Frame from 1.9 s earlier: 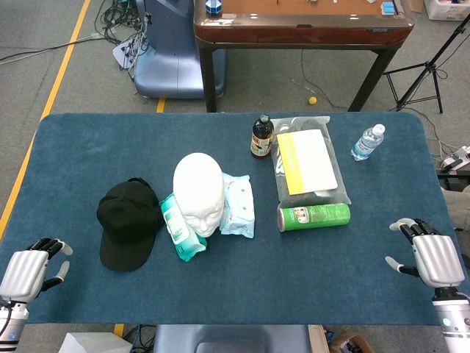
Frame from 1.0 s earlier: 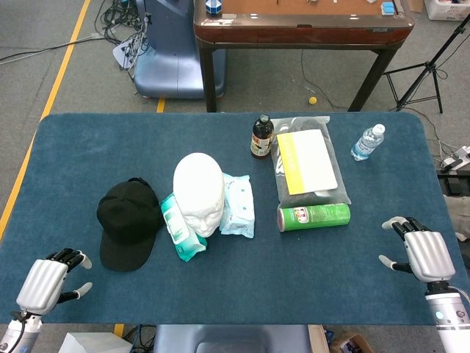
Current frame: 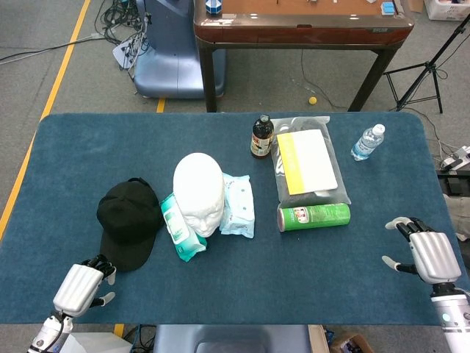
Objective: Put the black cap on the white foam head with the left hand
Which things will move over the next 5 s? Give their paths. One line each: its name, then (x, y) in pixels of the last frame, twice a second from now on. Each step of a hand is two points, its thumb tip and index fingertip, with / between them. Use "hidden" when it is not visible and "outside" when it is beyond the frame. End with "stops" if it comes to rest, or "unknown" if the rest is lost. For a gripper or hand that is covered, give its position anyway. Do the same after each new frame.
black cap: (129, 223) (129, 223) (129, 223) (129, 223) (129, 223) (129, 223) (132, 221) (137, 218) stops
left hand: (114, 294)/(112, 283) (116, 287)/(116, 275) (116, 281)/(116, 269) (112, 277)/(112, 264) (111, 275)/(111, 263) (113, 274)/(111, 263) (115, 267)/(115, 253) (122, 263)/(123, 241) (126, 265)/(125, 247) (123, 262)/(126, 249) (122, 259)/(124, 246)

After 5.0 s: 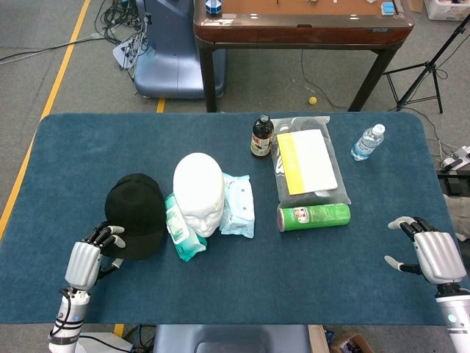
black cap: (135, 216) (133, 213) (130, 199) (130, 182) (139, 168) (148, 149) (187, 149) (204, 161) (198, 176) (197, 192) (199, 202)
left hand: (122, 259)/(124, 246) (120, 253)/(122, 241) (116, 232)/(117, 222) (114, 203)/(115, 196) (120, 185)/(121, 178) (139, 168)/(140, 163) (172, 165)/(174, 158) (187, 180)/(190, 173) (179, 204)/(181, 195) (178, 229)/(182, 219) (178, 248)/(184, 235)

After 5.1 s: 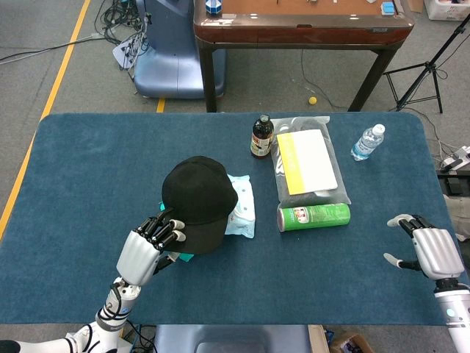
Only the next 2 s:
left hand: (178, 252)/(184, 238) (185, 261)/(192, 249) (190, 256)/(200, 229) (169, 263)/(179, 227) (151, 265)/(160, 226)

